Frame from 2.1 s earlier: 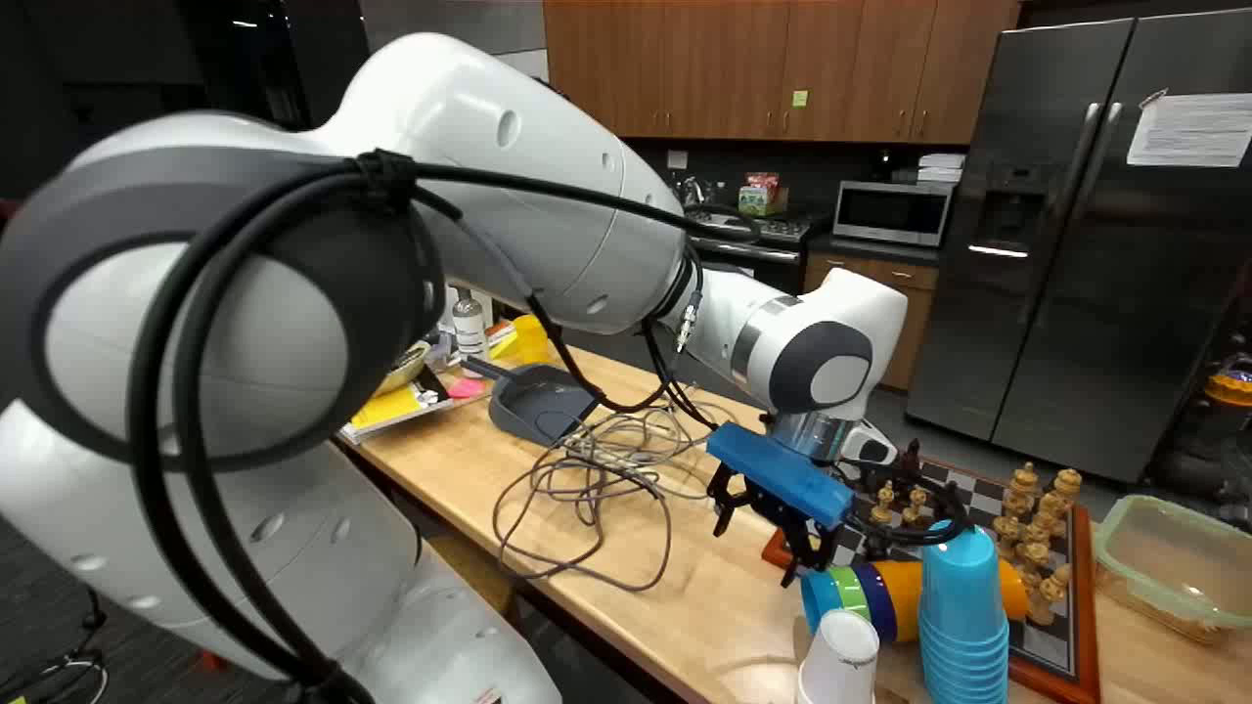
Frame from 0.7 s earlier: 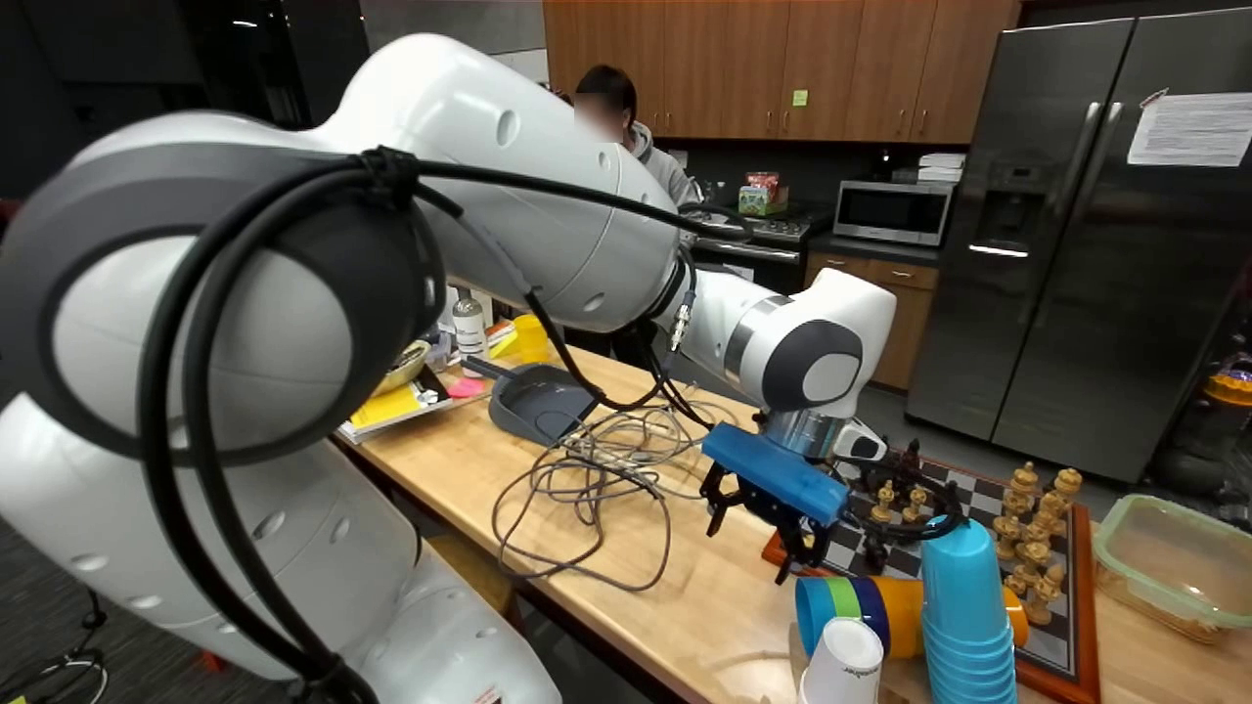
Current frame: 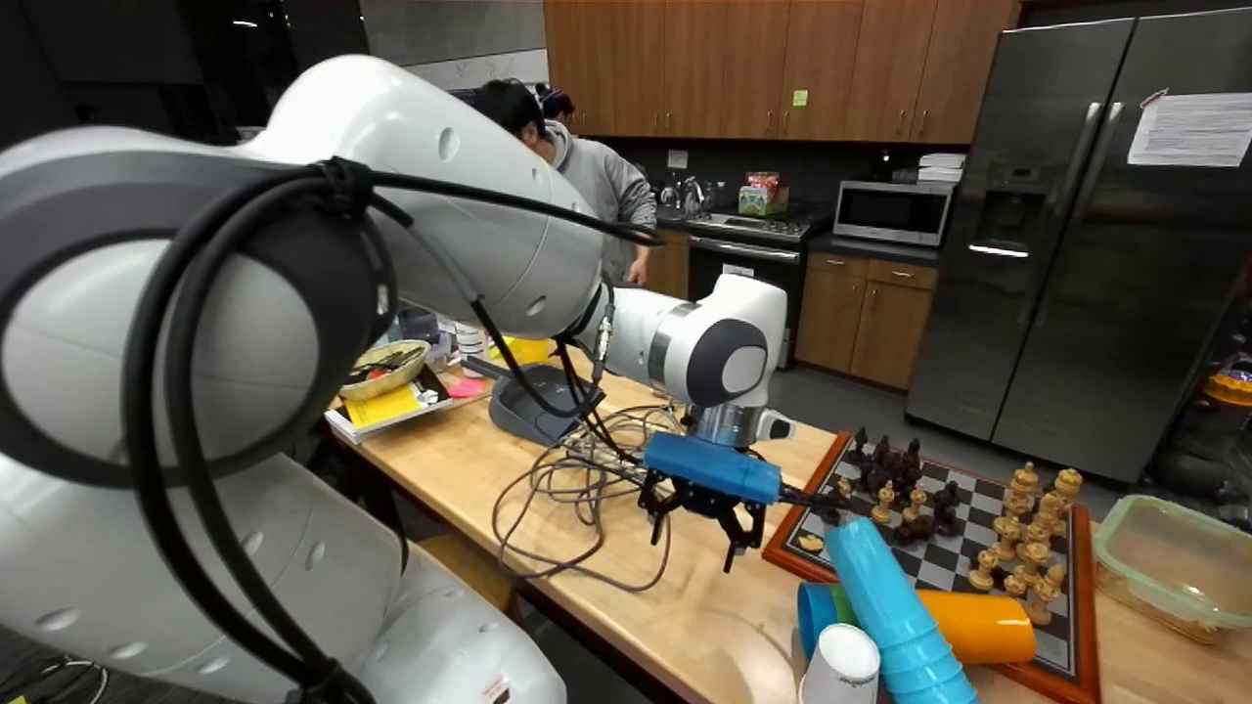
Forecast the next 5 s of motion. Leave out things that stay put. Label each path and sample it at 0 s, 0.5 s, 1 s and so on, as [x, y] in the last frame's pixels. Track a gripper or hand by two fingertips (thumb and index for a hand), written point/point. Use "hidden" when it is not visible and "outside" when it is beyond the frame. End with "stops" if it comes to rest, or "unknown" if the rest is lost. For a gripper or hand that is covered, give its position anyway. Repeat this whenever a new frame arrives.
stack of multicoloured cups: [914, 624] [919, 661] stops
hand on the left: [628, 280]/[632, 287] [619, 287]/[623, 297] [618, 284]/[620, 293] [624, 276]/[626, 286] outside outside outside [763, 366]/[757, 377] [806, 347]/[800, 360] [817, 342]/[810, 356] [822, 352]/[812, 372]
hand on the right: outside outside outside outside outside [751, 295]/[757, 303] [787, 307]/[793, 315] [838, 314]/[844, 322] [882, 311]/[888, 319] [892, 311]/[898, 319] [892, 315]/[898, 321]
gripper: [724, 569]/[658, 545] [691, 550]/[625, 539] [683, 537]/[617, 532] [684, 519]/[619, 516] [659, 511]/[600, 500] [646, 528]/[590, 515] [653, 525]/[597, 511] [659, 527]/[602, 510] [662, 522]/[604, 507] [674, 518]/[618, 508] [691, 517]/[636, 512]

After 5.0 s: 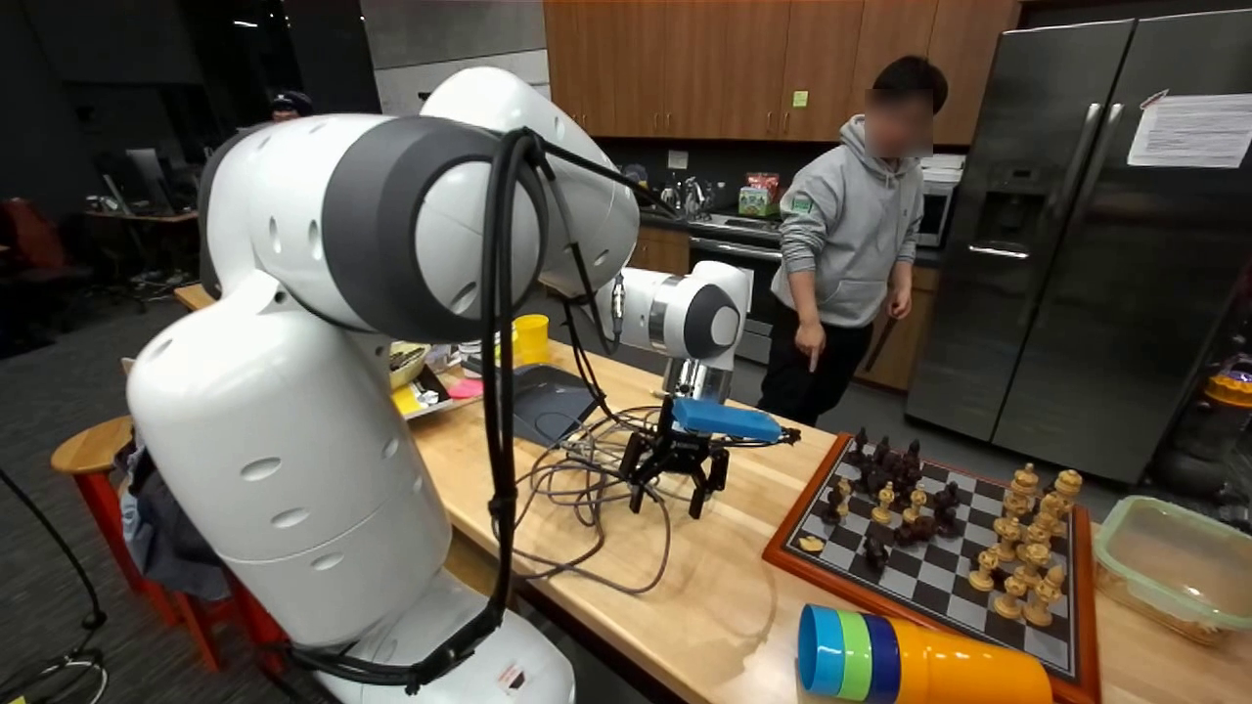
stack of light blue cups: hidden hidden hidden hidden hidden hidden [747, 332] [652, 331] [606, 332] stops
hand on the left: [822, 352]/[812, 372] [829, 359]/[823, 377] outside outside outside outside [753, 291]/[736, 299] [668, 302]/[652, 306] [634, 310]/[618, 313] [783, 370]/[774, 379] [940, 409]/[930, 420]
hand on the right: [892, 315]/[898, 321] [894, 319]/[900, 326] outside outside outside outside [894, 344]/[900, 354] [867, 333]/[873, 342] [848, 327]/[855, 335] [894, 331]/[903, 337] [1052, 320]/[1062, 327]
gripper: [691, 517]/[636, 512] [698, 521]/[643, 516] [701, 522]/[646, 518] [702, 525]/[647, 521] [697, 538]/[643, 535] [694, 547]/[639, 544] [688, 550]/[633, 546] [679, 540]/[625, 535] [680, 535]/[628, 532] [673, 541]/[622, 540] [660, 545]/[625, 545]

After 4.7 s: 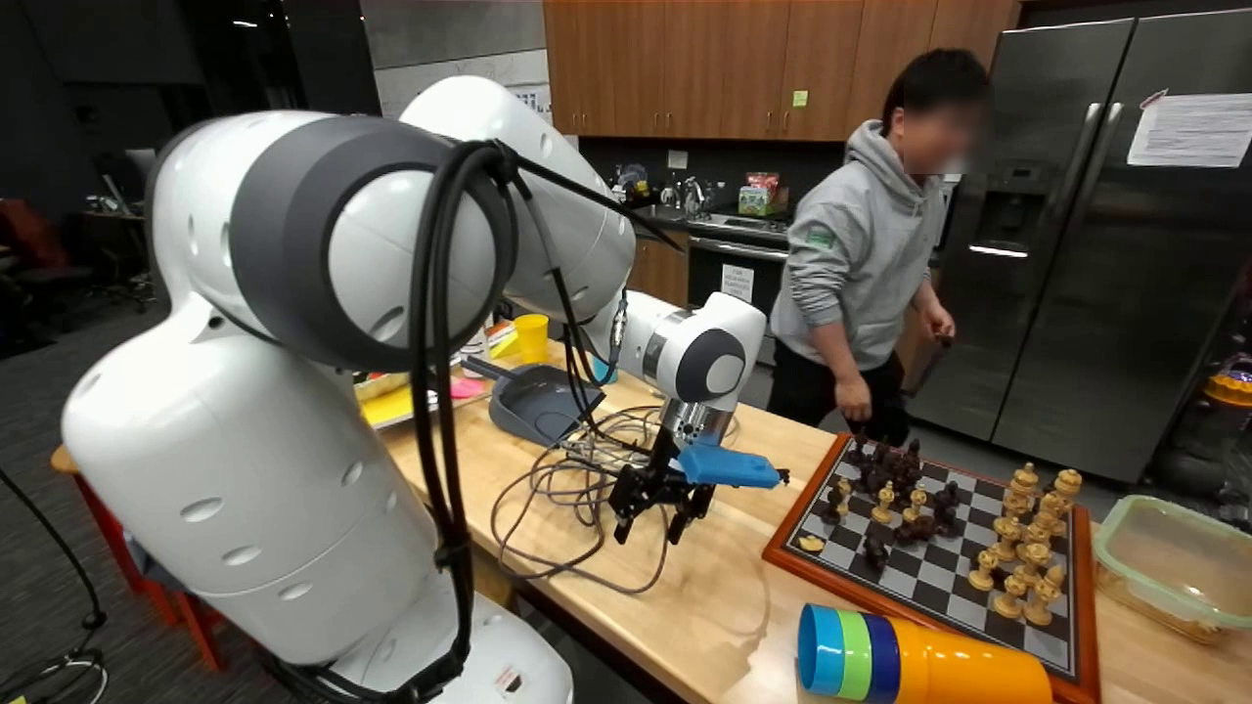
dark grey cable: [581, 512] [569, 516] [558, 512] [558, 502] [558, 493] [561, 485] [559, 476] [558, 469] [560, 467] [563, 466] [573, 467]
hand on the left: [869, 409]/[861, 420] [994, 409]/[982, 420] outside outside outside outside outside outside outside outside outside
hand on the right: [937, 334]/[947, 340] [1139, 309]/[1148, 317] outside outside outside outside outside outside outside outside outside
gripper: [669, 542]/[621, 542] [652, 545]/[631, 545] [635, 531]/[631, 530] [620, 472]/[616, 471] [607, 440]/[602, 440] [604, 422]/[599, 421] [585, 394]/[580, 392] [577, 356]/[572, 354] [596, 342]/[591, 340] [628, 352]/[624, 350] [662, 372]/[658, 370]

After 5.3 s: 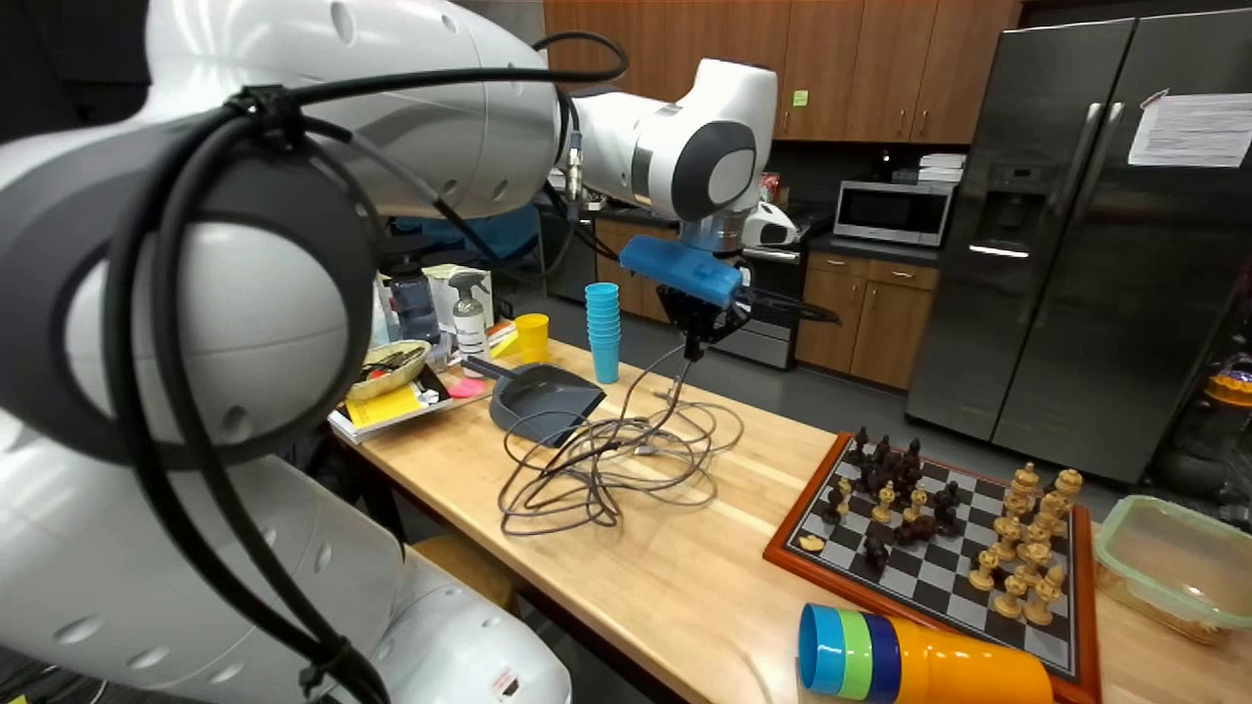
gripper: [696, 360]/[692, 358] [716, 332]/[712, 330] [710, 309]/[705, 307] [695, 291]/[691, 289] [668, 287]/[663, 285] [636, 290]/[631, 288] [613, 311]/[607, 309] [631, 362]/[627, 361] [645, 408]/[641, 409] [668, 395]/[665, 395] [666, 371]/[663, 370]

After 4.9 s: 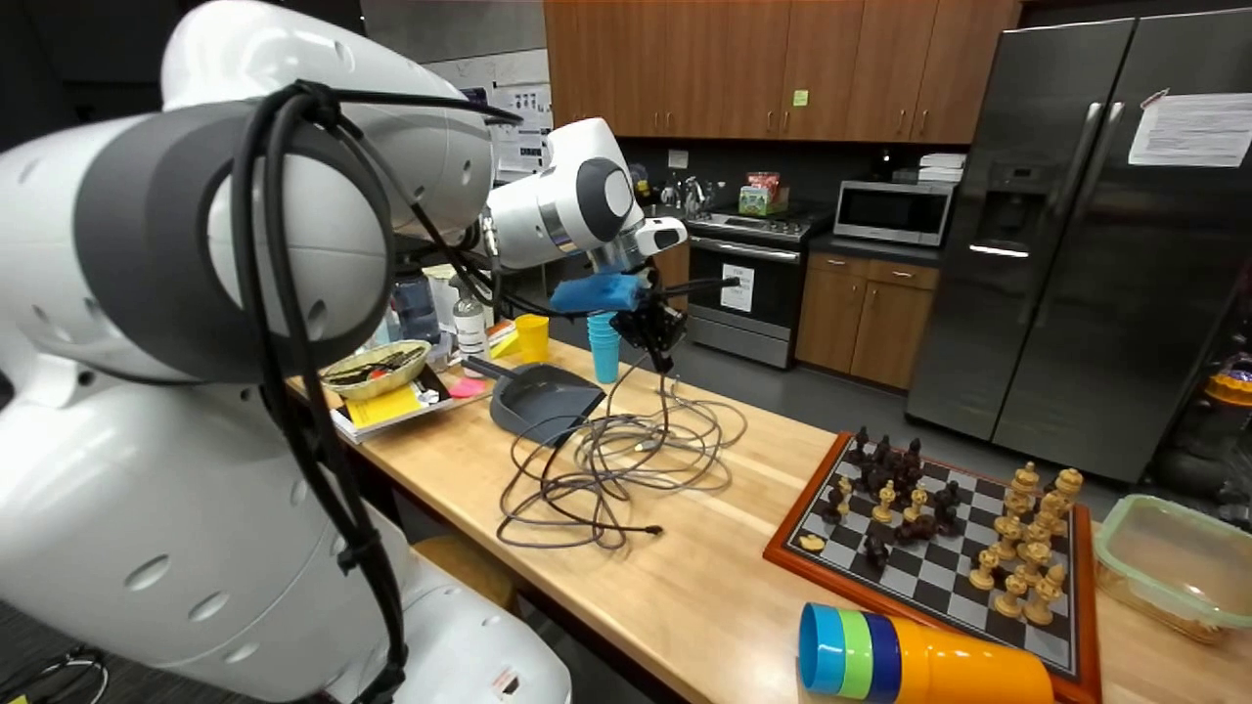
dark grey cable: [583, 481] [585, 481] [595, 488] [614, 505] stops
gripper: [668, 371]/[665, 371] [654, 367]/[651, 367] [672, 364]/[655, 360] [715, 403]/[672, 392] [755, 523]/[698, 496] [754, 612]/[683, 579] [741, 640]/[661, 622] [693, 591]/[617, 586] [631, 571]/[558, 565] [614, 559]/[542, 553] [615, 559]/[542, 553]

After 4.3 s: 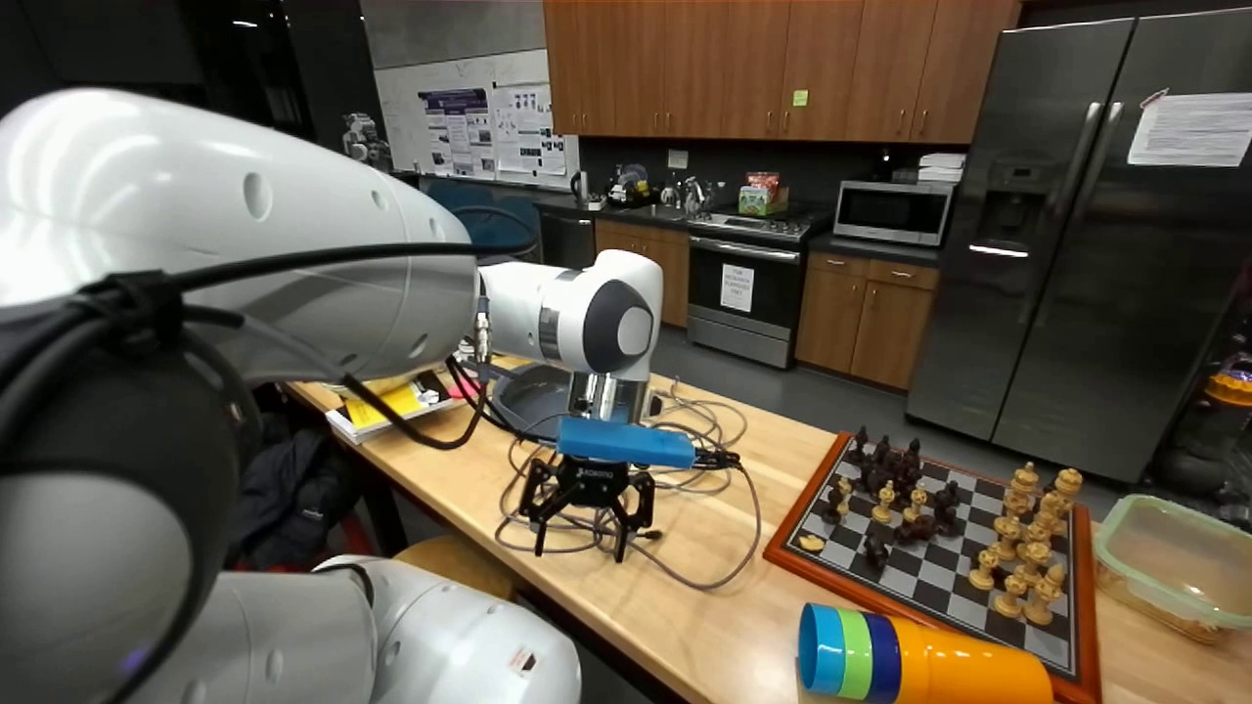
gripper: [615, 560]/[543, 555] [615, 559]/[542, 553] [615, 559]/[542, 553] [615, 559]/[542, 553] [621, 539]/[552, 535] [616, 489]/[555, 478] [616, 482]/[559, 469] [622, 498]/[567, 484] [625, 502]/[571, 489] [634, 507]/[581, 493] [640, 512]/[587, 497]

